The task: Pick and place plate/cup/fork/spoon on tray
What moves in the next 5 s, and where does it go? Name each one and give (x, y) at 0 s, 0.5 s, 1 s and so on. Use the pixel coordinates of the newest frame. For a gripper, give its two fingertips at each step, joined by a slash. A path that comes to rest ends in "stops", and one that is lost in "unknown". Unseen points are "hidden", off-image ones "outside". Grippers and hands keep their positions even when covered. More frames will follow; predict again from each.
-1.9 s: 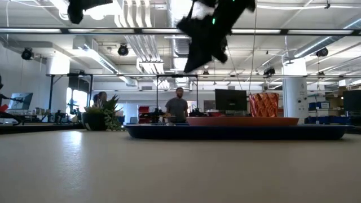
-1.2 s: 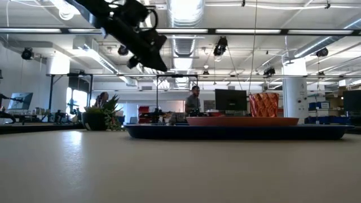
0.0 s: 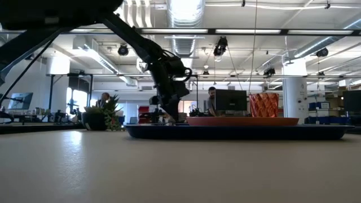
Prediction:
blue tray: (239, 132) (239, 132) (259, 133) (269, 135) (270, 135) (270, 135) (270, 135) (270, 135) (267, 135) (257, 137) (246, 138)
orange plate: (243, 122) (243, 122) (262, 122) (270, 122) (271, 122) (271, 122) (271, 122) (270, 122) (268, 122) (256, 122) (244, 122)
faceted copper cup: (264, 108) (264, 108) (274, 107) (275, 107) (275, 107) (275, 107) (275, 107) (275, 107) (276, 106) (279, 104) (283, 103)
metal cutlery: (170, 125) (170, 125) (175, 125) (175, 125) (175, 125) (175, 125) (175, 125) (175, 125) (173, 125) (162, 125) (152, 126)
robot's left gripper: (174, 114)/(174, 114) (175, 119)/(175, 119) (177, 124)/(177, 124) (172, 127)/(172, 127) (174, 91)/(174, 91) (156, 64)/(156, 64) (144, 67)/(144, 67) (146, 66)/(146, 66) (145, 65)/(145, 65) (145, 65)/(145, 65) (149, 67)/(149, 67)
robot's right gripper: outside outside outside outside (268, 39)/(269, 39) (318, 91)/(318, 91) outside (338, 126)/(338, 126) (352, 148)/(352, 148) (325, 160)/(326, 160) (344, 138)/(344, 138)

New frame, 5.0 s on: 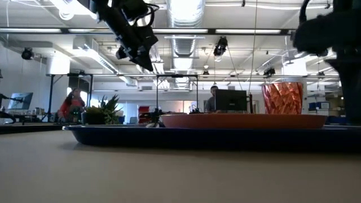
blue tray: (246, 138) (246, 138) (246, 138) (256, 139) (269, 140) (282, 141) (290, 142) (296, 143) (296, 143) (264, 142) (233, 141)
orange plate: (244, 122) (244, 122) (244, 122) (253, 122) (265, 122) (276, 122) (284, 122) (289, 122) (289, 122) (260, 122) (231, 122)
faceted copper cup: (283, 103) (283, 103) (283, 103) (284, 102) (286, 102) (288, 101) (290, 101) (291, 100) (291, 100) (273, 101) (256, 102)
metal cutlery: (152, 126) (152, 126) (152, 126) (151, 126) (149, 127) (148, 127) (149, 127) (149, 127) (149, 127) (133, 127) (116, 127)
robot's left gripper: (149, 67)/(149, 67) (164, 101)/(164, 101) (168, 113)/(168, 113) (164, 115)/(164, 115) (152, 125)/(152, 125) (146, 127)/(146, 127) (146, 111)/(146, 111) (145, 55)/(145, 55) (130, 45)/(130, 45) (130, 49)/(130, 49) (130, 49)/(130, 49)
robot's right gripper: (344, 138)/(344, 138) (268, 2)/(268, 2) outside outside outside outside (293, 28)/(293, 28) outside outside outside (341, 151)/(341, 151)

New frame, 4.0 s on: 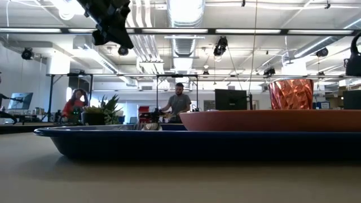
blue tray: (296, 143) (264, 142) (233, 141) (212, 141) (205, 141) (201, 141) stops
orange plate: (289, 122) (260, 122) (231, 122) (212, 122) (206, 122) (203, 122) stops
faceted copper cup: (291, 100) (273, 101) (256, 102) (245, 102) stops
metal cutlery: (149, 127) (133, 127) (116, 127) (105, 126) (101, 126) stops
robot's left gripper: (130, 45)/(130, 45) (130, 49)/(130, 49) (130, 49)/(130, 49) (130, 49)/(130, 49) (130, 49)/(130, 49) (112, 12)/(112, 12) outside outside outside outside (81, 10)/(81, 10)
robot's right gripper: outside outside (341, 151)/(341, 151) (322, 148)/(322, 148) (320, 147)/(320, 147) (295, 57)/(295, 57) outside outside outside outside outside

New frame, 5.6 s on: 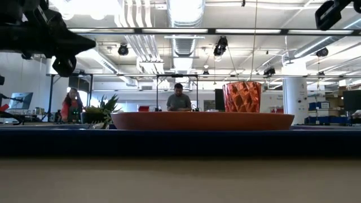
robot's left gripper: (94, 45)/(94, 45) (87, 37)/(87, 37) (84, 32)/(84, 32) (84, 31)/(84, 31) (84, 32)/(84, 32) (84, 29)/(84, 29) (84, 30)/(84, 30) (84, 30)/(84, 30) (85, 34)/(85, 34) (83, 29)/(83, 29) (77, 21)/(77, 21)
robot's right gripper: outside outside (296, 7)/(295, 8) outside (314, 20)/(314, 20) (272, 44)/(272, 44) (257, 28)/(257, 28) (260, 35)/(260, 36) (265, 50)/(264, 50) (262, 31)/(261, 31) (269, 30)/(269, 30)

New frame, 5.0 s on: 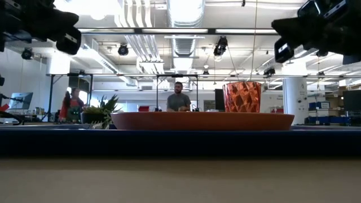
robot's left gripper: (77, 21)/(77, 21) (76, 22)/(76, 22) (76, 22)/(76, 22) (76, 22)/(76, 22) (76, 25)/(76, 25) (76, 24)/(76, 24) (76, 25)/(76, 25) (81, 27)/(81, 27) (86, 38)/(86, 38) (87, 41)/(87, 41) (87, 42)/(87, 42)
robot's right gripper: (269, 30)/(269, 30) (274, 32)/(274, 32) (283, 0)/(283, 1) outside (296, 13)/(295, 13) (291, 43)/(291, 43) (290, 55)/(290, 55) (289, 55)/(289, 55) (289, 55)/(289, 55) (282, 60)/(282, 60) (277, 71)/(277, 71)

